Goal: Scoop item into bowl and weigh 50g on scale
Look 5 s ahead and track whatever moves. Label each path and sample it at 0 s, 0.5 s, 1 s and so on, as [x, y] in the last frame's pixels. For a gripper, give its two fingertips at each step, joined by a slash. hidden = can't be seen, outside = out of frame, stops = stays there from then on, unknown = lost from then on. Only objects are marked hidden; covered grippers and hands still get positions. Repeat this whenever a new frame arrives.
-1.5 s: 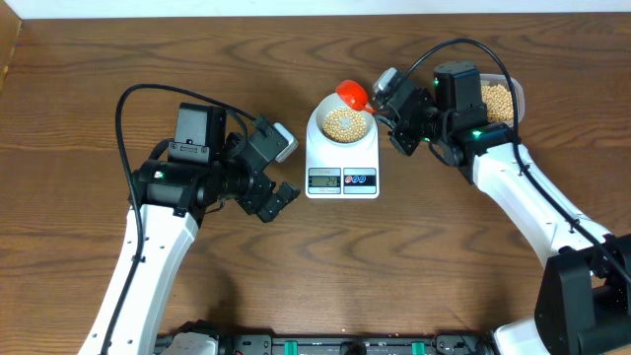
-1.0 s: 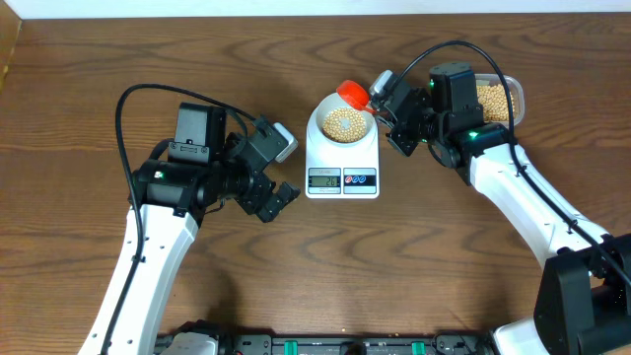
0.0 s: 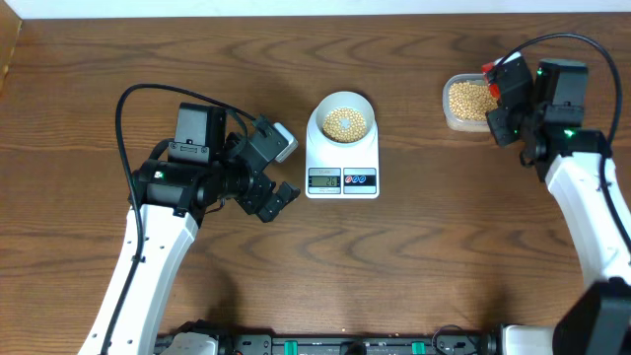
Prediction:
red measuring scoop: [496, 83] [486, 95] [475, 108] [480, 107] [485, 110] [485, 111] [496, 113] [511, 114] [512, 110] [511, 99] [477, 90]
robot's right gripper: [502, 104]/[502, 104] [509, 118]/[509, 118] [478, 125]/[478, 125] [475, 126]/[475, 126] [475, 126]/[475, 126] [478, 125]/[478, 125] [496, 126]/[496, 126] [514, 124]/[514, 124] [514, 118]/[514, 118] [515, 109]/[515, 109] [482, 99]/[482, 99]

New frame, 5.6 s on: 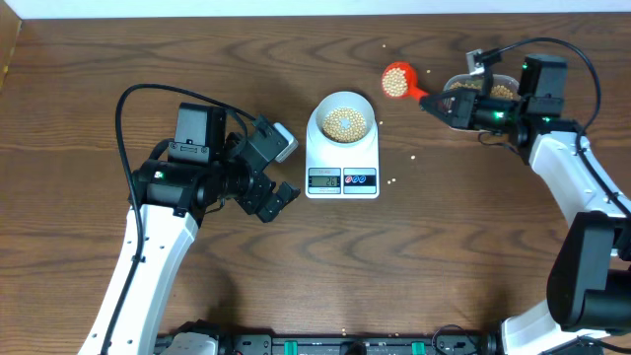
red measuring scoop: [414, 91] [398, 97] [382, 103] [370, 107] [370, 107] [369, 107] [367, 108] stops
robot's right gripper: [420, 102]/[420, 102] [394, 110]/[394, 110] [378, 119]/[378, 119] stops

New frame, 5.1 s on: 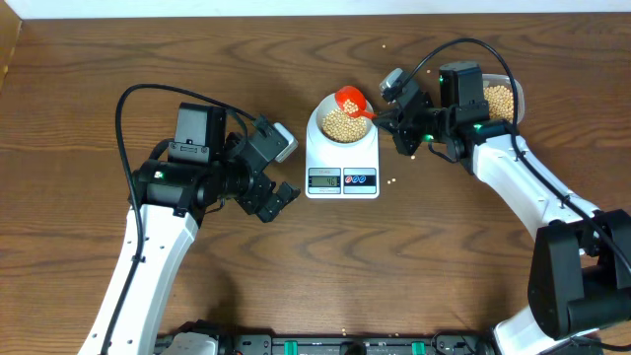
red measuring scoop: [364, 109] [365, 109] [367, 108] [369, 107] [368, 107] [367, 107] [408, 99] [477, 86] [496, 116] [503, 157] [506, 193]
robot's right gripper: [376, 119]/[376, 119] [381, 117]/[381, 117] [381, 118]/[381, 118] [380, 118]/[380, 118] [380, 118]/[380, 118] [379, 119]/[379, 119] [400, 107]/[400, 107] [489, 98]/[489, 98] [524, 99]/[524, 99] [587, 152]/[587, 152] [497, 214]/[497, 214]

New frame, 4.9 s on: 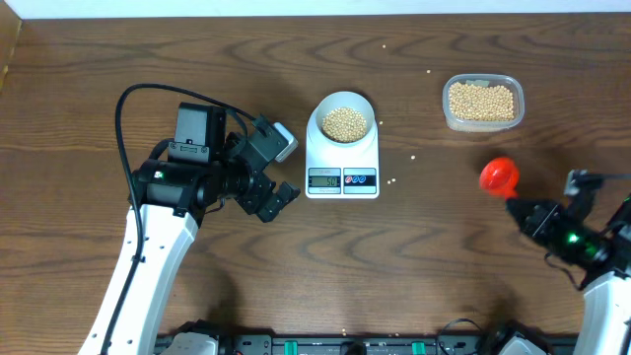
red measuring scoop: [508, 190] [500, 204] [492, 217] [484, 231] stops
robot's right gripper: [506, 204]/[506, 204] [479, 230]/[488, 242] [505, 231]/[537, 265] [506, 190]/[536, 212] [505, 189]/[534, 207] [486, 175]/[529, 184] [474, 186]/[523, 186] [472, 188]/[522, 186] [466, 198]/[515, 195] [465, 199]/[516, 195] [450, 204]/[503, 193]

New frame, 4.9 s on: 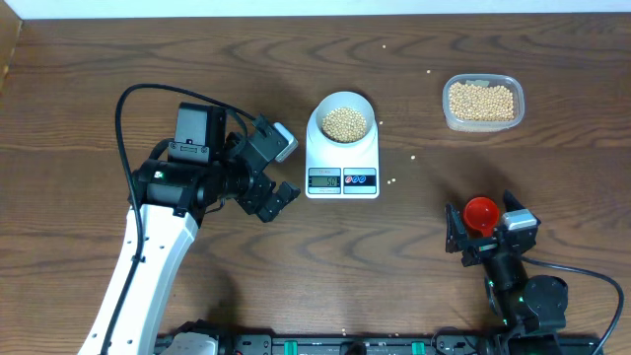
robot's left gripper: [262, 159]/[296, 194] [262, 159]/[296, 194] [262, 159]/[296, 193] [262, 159]/[296, 193] [262, 159]/[296, 193] [262, 159]/[296, 193] [262, 159]/[296, 194] [261, 162]/[296, 196] [263, 160]/[299, 196] [245, 180]/[289, 198] [211, 193]/[255, 198]
robot's right gripper: [450, 204]/[502, 194] [450, 205]/[504, 193] [458, 202]/[513, 194] [471, 198]/[527, 196] stops

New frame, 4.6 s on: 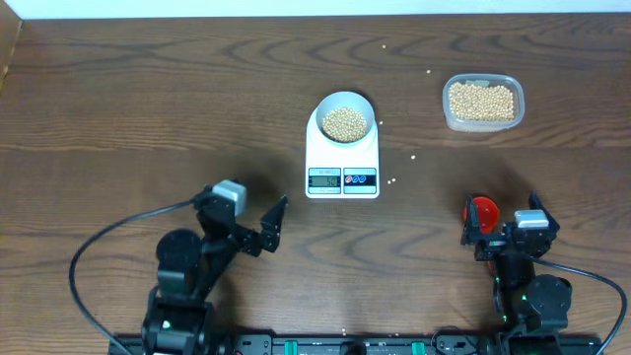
robot's left gripper: [238, 183]/[282, 198] [205, 194]/[249, 198] [192, 195]/[239, 197] [188, 200]/[235, 200] [189, 201]/[237, 200] [184, 202]/[232, 199] [190, 199]/[240, 202] stops

